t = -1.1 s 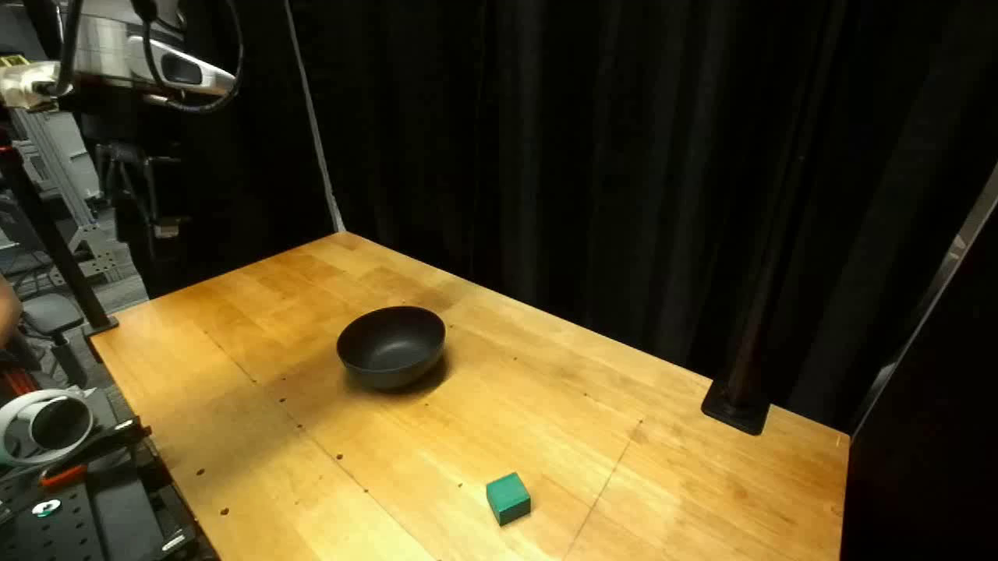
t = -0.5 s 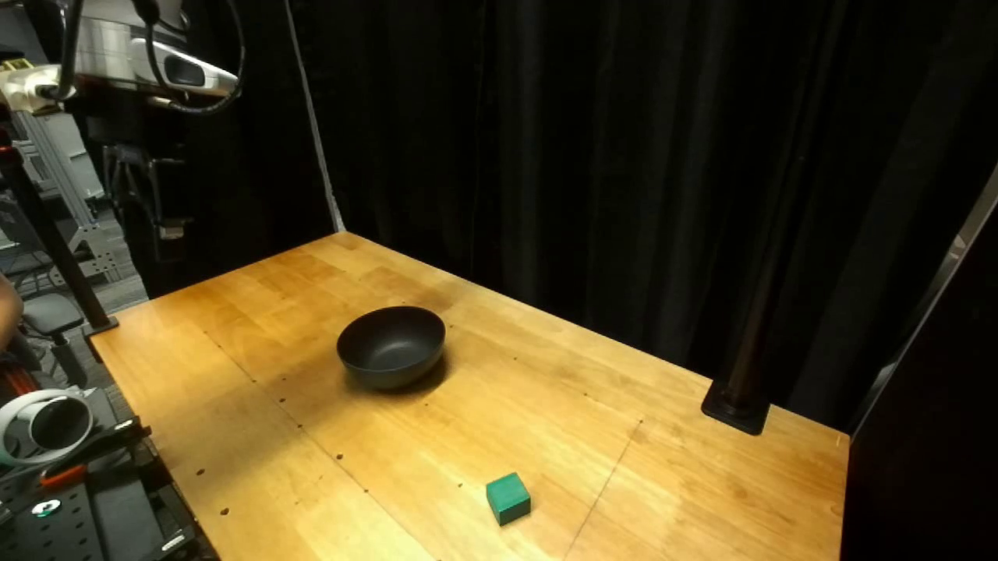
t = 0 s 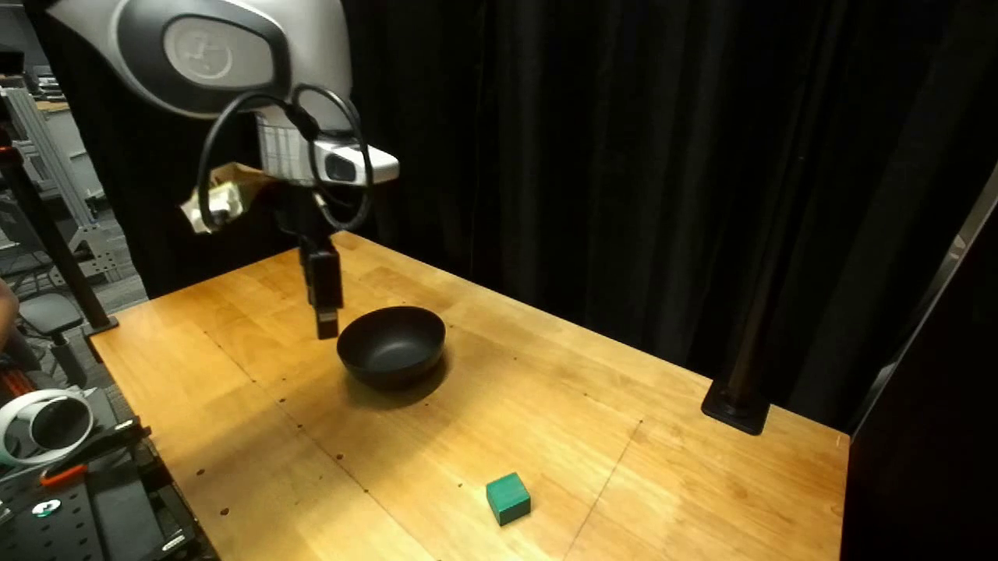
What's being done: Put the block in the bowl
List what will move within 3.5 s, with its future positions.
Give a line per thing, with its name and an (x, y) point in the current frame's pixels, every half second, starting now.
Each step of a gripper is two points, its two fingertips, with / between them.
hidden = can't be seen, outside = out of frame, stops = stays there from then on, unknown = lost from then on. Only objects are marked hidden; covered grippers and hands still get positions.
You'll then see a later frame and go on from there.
green block: (508, 499) (508, 499) (508, 499) (508, 499) (508, 499) (506, 468) (462, 379) (421, 319)
gripper: (328, 336)/(317, 305) (462, 438)/(461, 387) (513, 494)/(532, 437) (518, 515)/(561, 466) (476, 513)/(534, 482) (500, 502)/(530, 486) (452, 373)/(475, 358) (384, 322)/(401, 304)

